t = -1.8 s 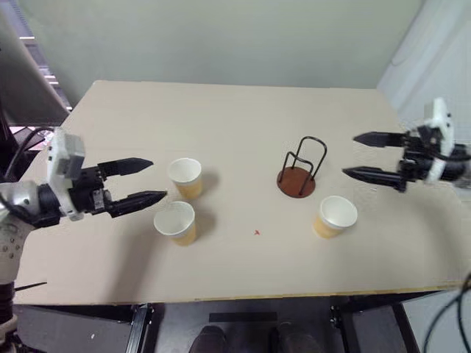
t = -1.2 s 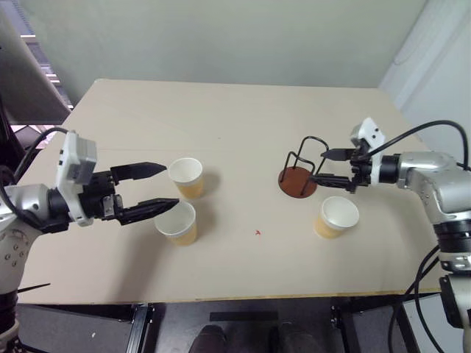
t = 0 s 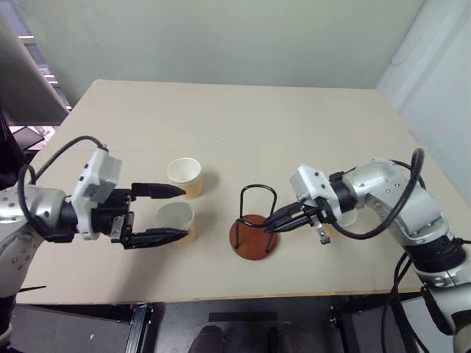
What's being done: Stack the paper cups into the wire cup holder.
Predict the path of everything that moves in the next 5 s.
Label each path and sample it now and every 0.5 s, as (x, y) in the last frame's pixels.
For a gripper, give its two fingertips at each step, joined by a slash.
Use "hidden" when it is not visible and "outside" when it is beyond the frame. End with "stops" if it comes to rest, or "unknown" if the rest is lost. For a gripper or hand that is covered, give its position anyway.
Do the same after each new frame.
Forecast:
yellow and white paper cup: (335, 218) (333, 217) (335, 217) (332, 216) (331, 216) (331, 219) (302, 172) (274, 188) (260, 218) stops
left gripper: (186, 193)/(189, 232) (190, 207)/(190, 250) (193, 210)/(192, 252) (190, 198)/(191, 240) (183, 194)/(186, 237) (178, 195)/(184, 237) (172, 194)/(179, 235) (172, 197)/(179, 238) (163, 182)/(172, 221) (156, 185)/(158, 219) (162, 193)/(163, 226)
right gripper: (263, 225)/(264, 230) (266, 225)/(270, 233) (304, 206)/(309, 221) (336, 208)/(339, 226) (330, 218)/(334, 235) (331, 221)/(330, 230) (315, 174)/(311, 186) (282, 193)/(280, 202) (270, 184)/(286, 227) (341, 149)/(349, 199) (339, 152)/(342, 201)

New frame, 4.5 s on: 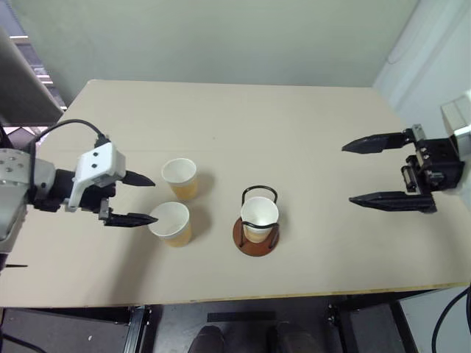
black wire cup holder with wooden base: (257, 226) (257, 226) (258, 226) (260, 226) (265, 227) (266, 228) (266, 229) (265, 229) (267, 229) stops
yellow and white paper cup: (260, 218) (260, 218) (261, 218) (264, 218) (270, 220) (271, 222) (270, 222) (269, 222) (271, 222) stops
yellow and white paper cup: (171, 224) (170, 224) (172, 222) (208, 181) (255, 192) (264, 206) (266, 211) (269, 215) (273, 217) stops
yellow and white paper cup: (180, 178) (180, 178) (182, 178) (186, 177) (192, 176) (195, 176) (195, 176) (193, 176) (195, 176) (197, 176) (201, 182)
left gripper: (156, 185)/(158, 219) (162, 193)/(163, 226) (171, 197)/(172, 213) (212, 157)/(214, 163) (266, 166)/(265, 173) (277, 182)/(276, 188) (258, 162)/(256, 177) (224, 128)/(222, 157) (206, 134)/(205, 163) (205, 150)/(205, 172) (205, 159)/(207, 167)
right gripper: (341, 149)/(349, 199) (339, 152)/(342, 201) (341, 154)/(342, 203) (346, 152)/(347, 202) (368, 154)/(363, 204) (375, 161)/(366, 213) (372, 162)/(363, 212) (365, 160)/(358, 210) (360, 161)/(354, 209) (364, 164)/(357, 213) (365, 166)/(358, 215)

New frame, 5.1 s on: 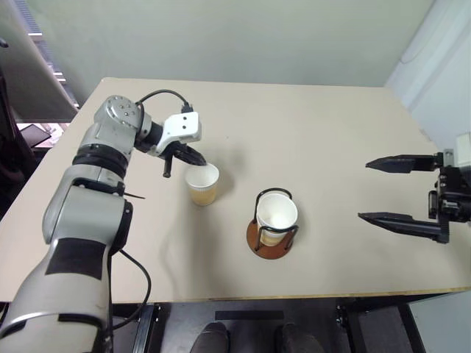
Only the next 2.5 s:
yellow and white paper cup: (202, 184) (220, 169) (245, 157) (273, 191) (269, 202) (281, 211)
left gripper: (205, 161)/(207, 165) (222, 147)/(223, 150) (247, 130)/(247, 135) (283, 161)/(281, 165) (277, 176)/(275, 181) (288, 160)/(270, 194)
right gripper: (365, 166)/(358, 215) (366, 163)/(358, 212) (369, 161)/(360, 210) (377, 164)/(366, 213) (377, 171)/(365, 220) (375, 166)/(364, 215)

